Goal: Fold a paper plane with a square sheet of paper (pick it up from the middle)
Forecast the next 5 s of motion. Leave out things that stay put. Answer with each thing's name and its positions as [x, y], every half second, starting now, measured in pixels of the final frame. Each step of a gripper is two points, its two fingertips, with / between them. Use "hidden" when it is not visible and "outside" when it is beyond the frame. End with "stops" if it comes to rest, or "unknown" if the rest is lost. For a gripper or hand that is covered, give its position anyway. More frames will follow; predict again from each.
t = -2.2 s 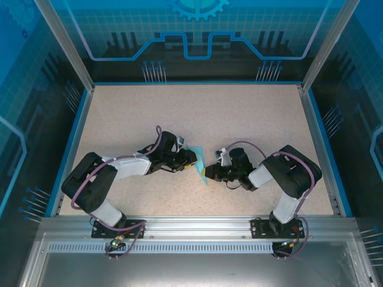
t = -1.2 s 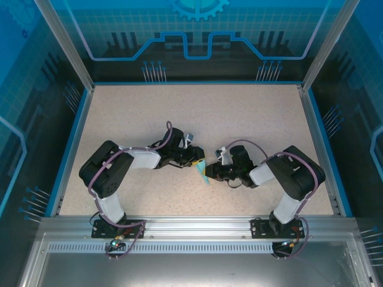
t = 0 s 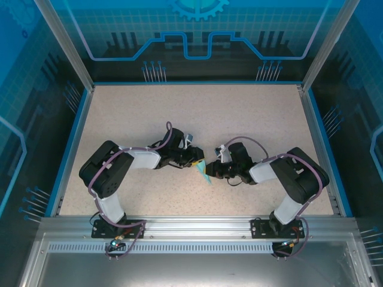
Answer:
robot's left gripper: [201, 161]/[205, 158] [198, 159]/[203, 156] [184, 160]/[190, 156] [180, 160]/[186, 156] [182, 161]/[188, 158] [189, 161]/[194, 158] [196, 158]/[200, 155] [196, 158]/[201, 155] [196, 158]/[201, 155] [196, 158]/[201, 155] [195, 153]/[201, 149]
robot's right gripper: [204, 171]/[204, 172] [203, 171]/[203, 171] [200, 171]/[200, 171] stops

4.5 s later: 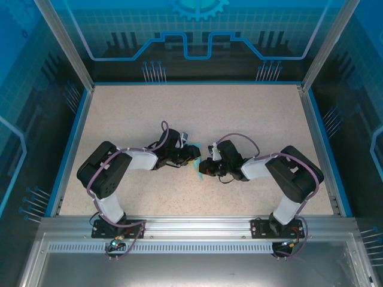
robot's left gripper: [196, 158]/[201, 155] [195, 153]/[201, 149] [196, 155]/[201, 152] [198, 158]/[203, 155] [199, 158]/[204, 155] [199, 149]/[205, 146] [198, 158]/[204, 155] stops
robot's right gripper: [198, 169]/[198, 169] [198, 170]/[198, 170] [198, 169]/[198, 169] [199, 169]/[199, 169] [199, 169]/[199, 169] [200, 169]/[200, 169] [200, 169]/[200, 169] [200, 169]/[200, 169] [201, 170]/[202, 171] [202, 171]/[203, 172] [201, 174]/[204, 175]

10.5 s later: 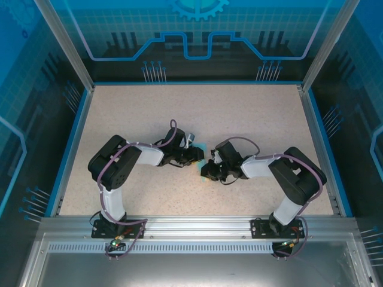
robot's right gripper: [201, 175]/[202, 176] [206, 183]/[207, 184] [197, 169]/[199, 170] [199, 175]/[200, 175] [205, 178]/[207, 179] [202, 170]/[204, 171] [201, 170]/[203, 171] [201, 173]/[202, 173] [202, 175]/[203, 175] stops

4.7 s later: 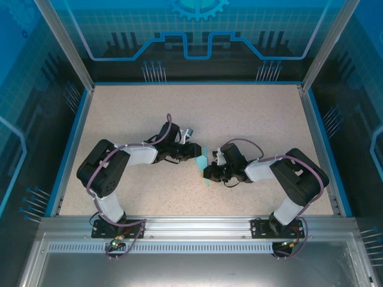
robot's left gripper: [199, 155]/[203, 154] [198, 159]/[203, 157] [197, 155]/[201, 154] [192, 148]/[197, 147] [190, 141]/[195, 139] [203, 157]/[207, 156] [201, 160]/[206, 159] stops
robot's right gripper: [203, 176]/[204, 176] [203, 176]/[204, 176] [203, 177]/[204, 177] [203, 177]/[204, 177] [203, 177]/[203, 177] [203, 176]/[203, 177] [201, 172]/[202, 172] [201, 178]/[202, 179] [207, 188]/[209, 188] [198, 172]/[200, 173] [205, 185]/[207, 185]

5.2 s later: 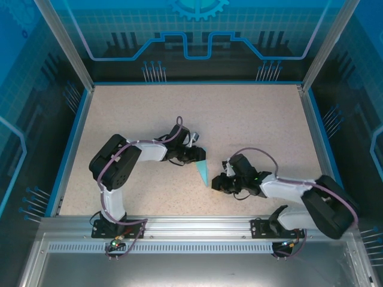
robot's left gripper: [200, 159]/[205, 158] [192, 151]/[201, 150] [190, 154]/[200, 152] [187, 155]/[199, 152] [189, 160]/[201, 156] [193, 162]/[197, 161] [191, 164]/[191, 164] stops
robot's right gripper: [211, 186]/[214, 187] [225, 177]/[229, 178] [219, 172]/[223, 174] [214, 172]/[218, 174] [211, 171]/[216, 172] [210, 171]/[214, 172] [203, 168]/[210, 170] [198, 169]/[205, 171] [194, 170]/[201, 171] stops

